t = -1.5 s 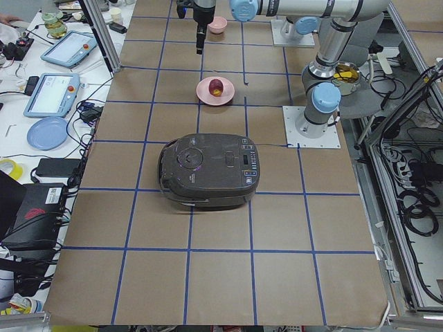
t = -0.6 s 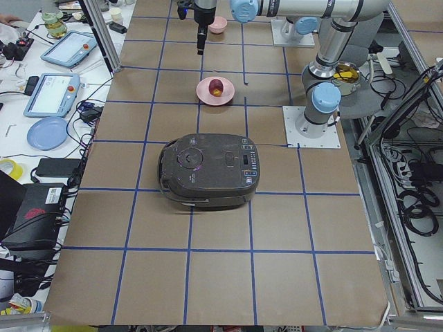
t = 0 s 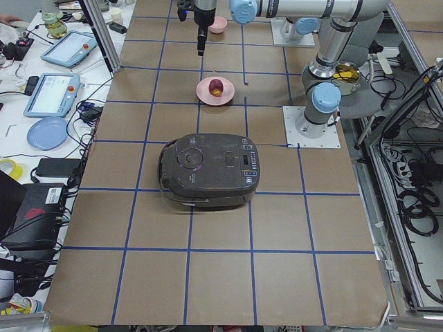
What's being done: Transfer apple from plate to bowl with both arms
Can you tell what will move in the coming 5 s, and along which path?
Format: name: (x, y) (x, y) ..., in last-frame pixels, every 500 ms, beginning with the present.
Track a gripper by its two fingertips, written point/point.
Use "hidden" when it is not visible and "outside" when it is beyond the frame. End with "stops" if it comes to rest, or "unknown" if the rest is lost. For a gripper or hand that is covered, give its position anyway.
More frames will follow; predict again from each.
red apple: (216, 87) (216, 87) (216, 87) (216, 87) (216, 87) (216, 87) (216, 87) (216, 87) (211, 84) (205, 77) (201, 68)
robot's left gripper: (201, 57)/(203, 43) (201, 57)/(203, 43) (201, 57)/(203, 43) (202, 60)/(203, 47) (209, 73)/(209, 60) (214, 83)/(213, 71) (216, 88)/(215, 77) (216, 92)/(215, 81) (214, 93)/(213, 85) (202, 79)/(202, 71) (200, 71)/(199, 62)
robot's right gripper: outside outside outside outside outside outside outside outside (216, 14)/(217, 6) (219, 28)/(220, 22) (219, 27)/(219, 26)

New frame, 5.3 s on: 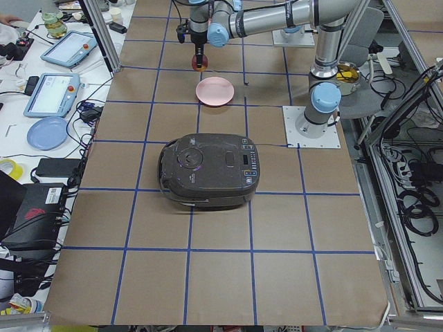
red apple: (199, 63) (200, 63) (200, 62) (202, 60) (208, 53) (213, 45) (216, 43) (218, 46) stops
robot's left gripper: (200, 69)/(199, 61) (200, 68)/(200, 59) (201, 68)/(200, 60) (201, 69)/(201, 60) (206, 61)/(205, 52) (215, 51)/(213, 42) (220, 48)/(218, 40) (222, 52)/(220, 44) (221, 55)/(219, 47) (219, 54)/(218, 45) (210, 58)/(208, 47)
robot's right gripper: (217, 26)/(217, 25) (215, 35)/(215, 35) (218, 47)/(218, 47) (219, 50)/(219, 50) (209, 34)/(210, 28) outside outside stops

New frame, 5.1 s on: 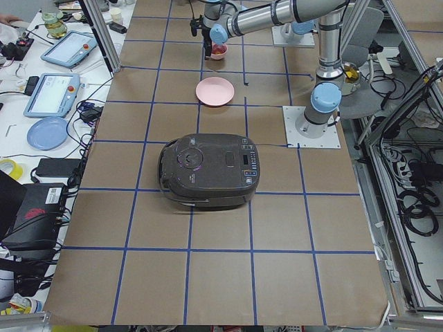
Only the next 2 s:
robot's left gripper: (207, 62)/(206, 51) (204, 76)/(204, 64) (204, 64)/(204, 51) (206, 58)/(205, 45) (205, 57)/(205, 44)

